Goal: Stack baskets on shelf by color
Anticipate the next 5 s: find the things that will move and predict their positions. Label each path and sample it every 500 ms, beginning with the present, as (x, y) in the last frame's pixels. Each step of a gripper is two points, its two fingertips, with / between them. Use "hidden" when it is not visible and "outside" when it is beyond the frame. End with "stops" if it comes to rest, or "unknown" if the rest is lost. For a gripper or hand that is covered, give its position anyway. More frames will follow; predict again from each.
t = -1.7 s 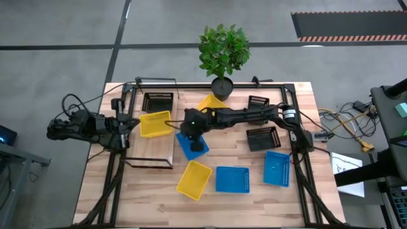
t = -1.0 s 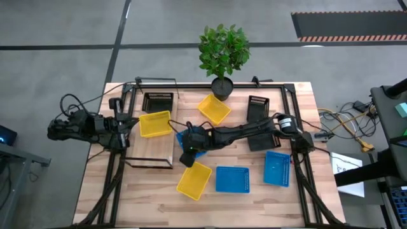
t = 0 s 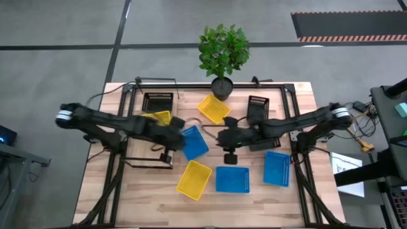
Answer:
blue plastic basket: (191, 143) (191, 143) (192, 143) (192, 143) (193, 143) (193, 143) (196, 142) (193, 142) (181, 143) (169, 146) (157, 147)
robot's left gripper: (186, 144)/(186, 144) (189, 148)/(189, 148) (197, 146)/(194, 152) (197, 144)/(196, 150) (199, 151)/(200, 157) (206, 149)/(207, 155) (206, 150)/(207, 151) (206, 141)/(206, 141) (190, 140)/(190, 140) (179, 138)/(179, 138) (170, 143)/(170, 143)
robot's right gripper: (216, 144)/(216, 140) (227, 141)/(227, 138) (228, 141)/(228, 138) (228, 141)/(228, 138) (230, 145)/(229, 141) (232, 145)/(232, 141) stops

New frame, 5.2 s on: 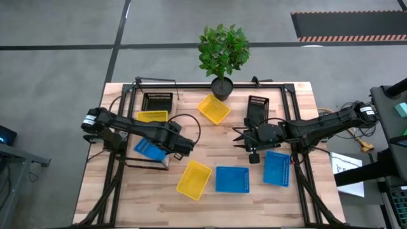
robot's left gripper: (168, 143)/(168, 143) (168, 143)/(168, 143) (166, 142)/(170, 145) (189, 141)/(190, 148) (174, 130)/(175, 134) (157, 121)/(159, 125) (149, 115)/(151, 120) (150, 116)/(152, 120) (157, 116)/(157, 117) (172, 123)/(172, 123) (167, 115)/(167, 115)
robot's right gripper: (233, 146)/(233, 142) (233, 146)/(233, 142) (233, 146)/(233, 142) (225, 146)/(225, 145) (193, 141)/(193, 141) (179, 141)/(179, 141) (171, 140)/(171, 140) (171, 141)/(171, 141) (190, 143)/(190, 143) (204, 139)/(204, 139) (214, 135)/(214, 135)

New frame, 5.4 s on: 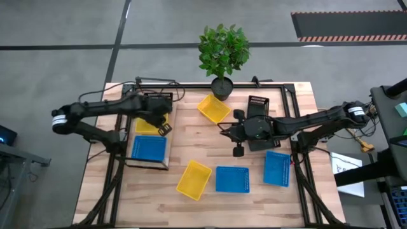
robot's left gripper: (165, 120)/(165, 120) (167, 123)/(167, 123) (166, 125)/(166, 125) (167, 119)/(167, 119) (168, 123)/(168, 123) (168, 123)/(168, 123) (169, 112)/(169, 112) (180, 118)/(180, 118) (174, 126)/(174, 126) (171, 127)/(171, 127) (185, 145)/(185, 145)

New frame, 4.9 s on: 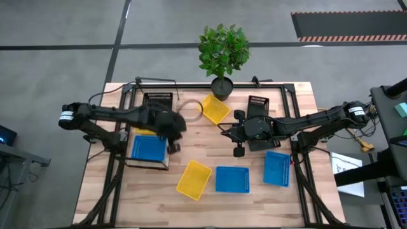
yellow plastic basket: (194, 180) (194, 180) (194, 180) (194, 180) (195, 179) (198, 170) (167, 120) (153, 112) (154, 117) (155, 119) (156, 122)
robot's left gripper: (183, 137)/(183, 137) (195, 168)/(195, 168) (202, 160)/(200, 164) (203, 160)/(201, 165) (203, 164)/(203, 165) (199, 153)/(199, 153) (154, 109)/(154, 109) (137, 106)/(137, 106) (140, 113)/(140, 113) (142, 113)/(142, 113) (143, 116)/(145, 117)

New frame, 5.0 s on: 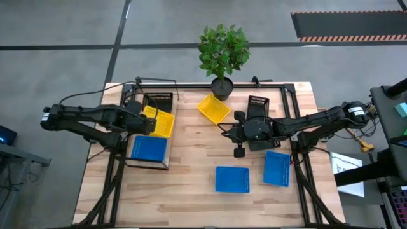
black plastic basket: (263, 139) (263, 139) (263, 139) (263, 139) (263, 139) (263, 139) (263, 139) (263, 139) (263, 139) (259, 139) (236, 130)
robot's left gripper: (143, 116)/(145, 117) (148, 117)/(151, 118) (150, 123)/(150, 123) (145, 123)/(146, 123) (146, 121)/(146, 121) (175, 126)/(175, 126) (178, 134)/(178, 134) (179, 135)/(179, 135) (179, 135)/(179, 135) (174, 133)/(174, 134) (161, 116)/(161, 116)
robot's right gripper: (221, 134)/(221, 134) (221, 134)/(221, 134) (221, 134)/(221, 134) (221, 134)/(221, 134) (221, 134)/(221, 134) (224, 135)/(224, 134) (257, 148)/(257, 142) (258, 153)/(257, 148) (256, 153)/(256, 149) (252, 151)/(252, 151) (232, 141)/(232, 141)

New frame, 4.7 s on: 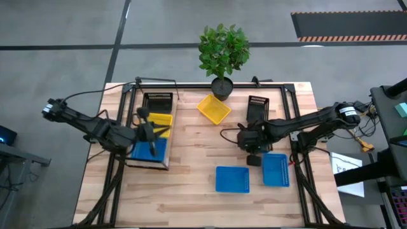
black plastic basket: (257, 140) (223, 124) (192, 108) (175, 97) (169, 95) (166, 95) (163, 96) (160, 100) (158, 103) stops
robot's left gripper: (169, 125)/(169, 125) (158, 113)/(158, 113) (153, 110)/(153, 110) (151, 109)/(151, 109) (140, 102)/(140, 102) (135, 101)/(135, 101) (135, 101)/(135, 101) (135, 101)/(135, 101) (135, 101)/(135, 101) (139, 104)/(140, 104) (153, 109)/(153, 109)
robot's right gripper: (246, 150)/(246, 150) (217, 131)/(217, 131) (185, 119)/(185, 118) (168, 103)/(168, 103) (158, 101)/(158, 101) (157, 101)/(157, 101) (157, 102)/(157, 102) (156, 103)/(157, 100) (157, 105)/(158, 100) (178, 118)/(178, 116) (191, 135)/(191, 135)

